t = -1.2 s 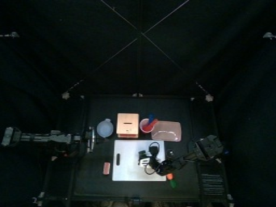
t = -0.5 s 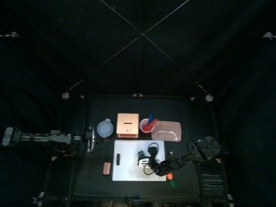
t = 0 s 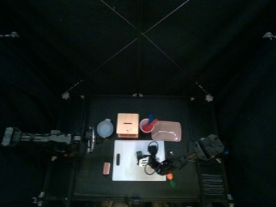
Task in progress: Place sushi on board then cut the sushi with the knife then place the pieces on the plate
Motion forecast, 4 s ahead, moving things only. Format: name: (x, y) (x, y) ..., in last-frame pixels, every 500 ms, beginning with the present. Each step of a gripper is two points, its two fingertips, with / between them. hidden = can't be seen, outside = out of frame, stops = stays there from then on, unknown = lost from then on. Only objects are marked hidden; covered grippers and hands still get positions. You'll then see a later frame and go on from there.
right gripper: (137, 159)/(144, 156) (137, 151)/(143, 148) (142, 140)/(146, 135) (151, 125)/(154, 121) (153, 120)/(158, 121) (152, 119)/(157, 122) (150, 119)/(155, 122) (148, 121)/(154, 124) (148, 122)/(152, 124)

